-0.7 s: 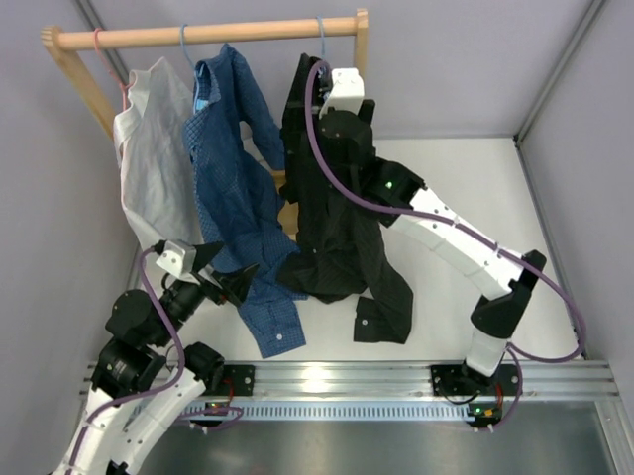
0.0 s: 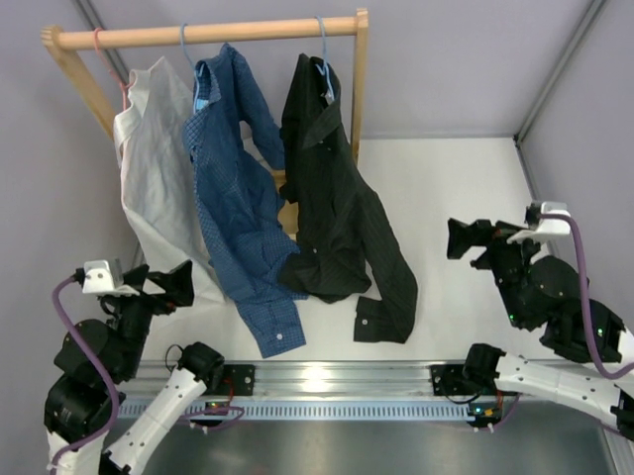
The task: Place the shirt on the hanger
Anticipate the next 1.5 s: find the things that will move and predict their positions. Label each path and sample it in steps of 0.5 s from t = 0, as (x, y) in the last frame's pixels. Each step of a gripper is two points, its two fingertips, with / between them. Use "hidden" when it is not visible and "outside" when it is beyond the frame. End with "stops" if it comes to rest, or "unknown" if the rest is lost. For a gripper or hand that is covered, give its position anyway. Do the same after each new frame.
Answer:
robot's left gripper: (147, 265)/(188, 260) (157, 264)/(199, 259) (161, 260)/(204, 256) (164, 259)/(206, 255)
robot's right gripper: (451, 219)/(496, 220) (469, 235)/(516, 238) (465, 237)/(513, 238) (462, 238)/(510, 240)

